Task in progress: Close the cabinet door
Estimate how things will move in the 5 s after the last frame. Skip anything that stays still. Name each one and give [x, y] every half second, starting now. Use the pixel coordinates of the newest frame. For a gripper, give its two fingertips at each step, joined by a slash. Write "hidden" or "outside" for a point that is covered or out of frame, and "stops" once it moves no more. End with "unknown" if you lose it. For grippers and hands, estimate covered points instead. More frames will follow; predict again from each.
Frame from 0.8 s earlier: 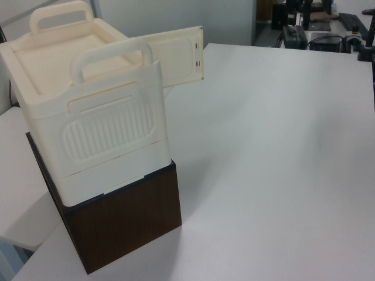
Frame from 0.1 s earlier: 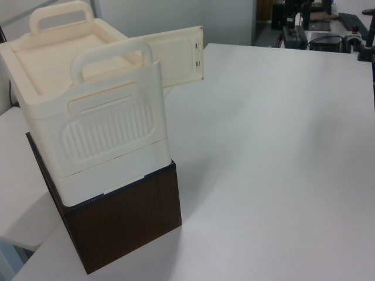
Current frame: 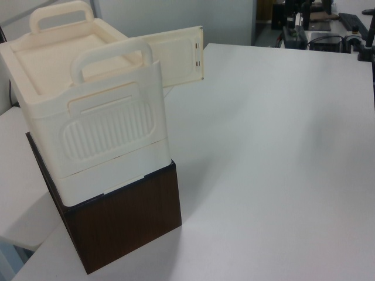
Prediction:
cream plastic cabinet door: [160, 61] [160, 61] [160, 61] [160, 61] [160, 61] [161, 64] [160, 74] [145, 84] [140, 85] hidden hidden
gripper: [306, 18]/[292, 28] [305, 22]/[293, 31] [296, 29]/[293, 32] [245, 27]/[244, 27] [194, 45]/[194, 45] [177, 52]/[176, 51] [172, 73]/[172, 72] [170, 97]/[168, 96] [164, 99]/[162, 98] [161, 97]/[159, 96] [211, 98]/[208, 98]

